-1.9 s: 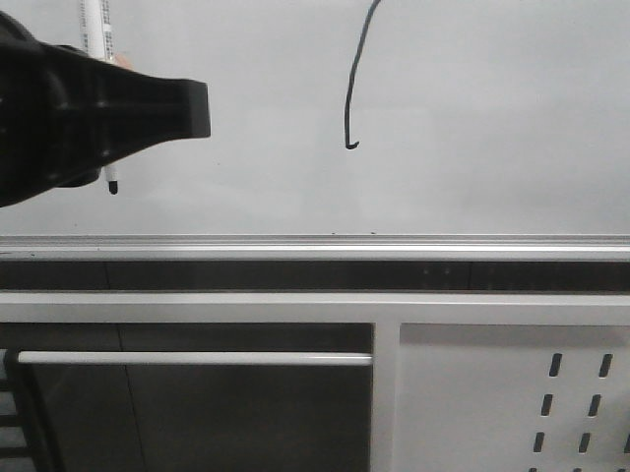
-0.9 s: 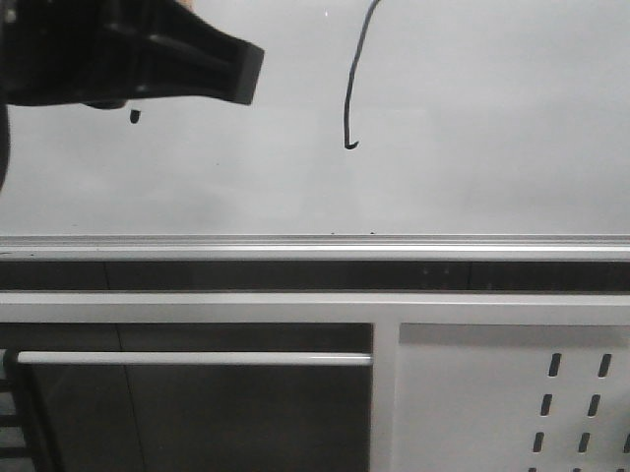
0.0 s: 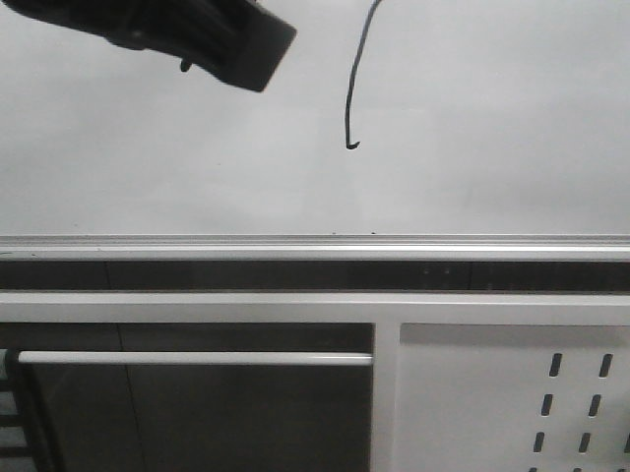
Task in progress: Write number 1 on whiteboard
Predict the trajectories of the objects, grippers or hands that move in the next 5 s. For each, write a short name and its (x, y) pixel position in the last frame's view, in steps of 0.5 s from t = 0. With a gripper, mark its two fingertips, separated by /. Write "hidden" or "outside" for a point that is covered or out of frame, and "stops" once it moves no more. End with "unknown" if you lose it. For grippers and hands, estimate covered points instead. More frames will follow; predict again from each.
white marker with red magnet: (215, 12) (279, 12) hidden hidden hidden hidden hidden hidden (64, 21) (130, 55) (153, 91)
robot's left gripper: outside/(225, 2) (248, 49)/(260, 55) outside outside outside outside outside outside (72, 82)/(82, 83) (139, 108)/(149, 108) (159, 151)/(169, 152)

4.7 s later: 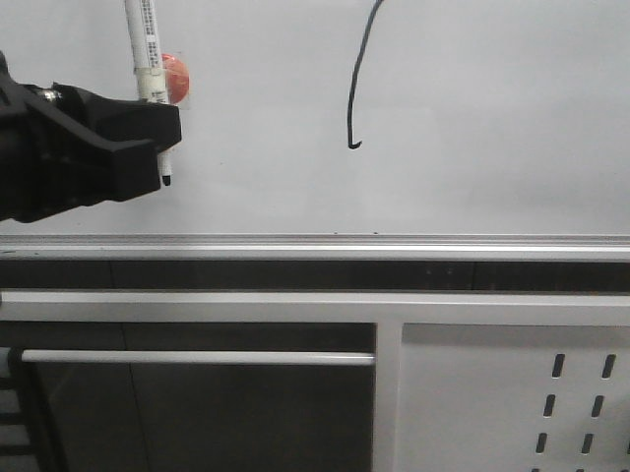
white marker with red magnet: (150, 69) (156, 106) (165, 105) (174, 104) stops
robot's left gripper: (153, 124)/(163, 125) (158, 169)/(168, 170) (172, 156)/(182, 157) (181, 162)/(191, 163) (178, 161)/(188, 161) (170, 161)/(196, 163) (158, 169)/(200, 174) (74, 141)/(97, 144) outside outside outside

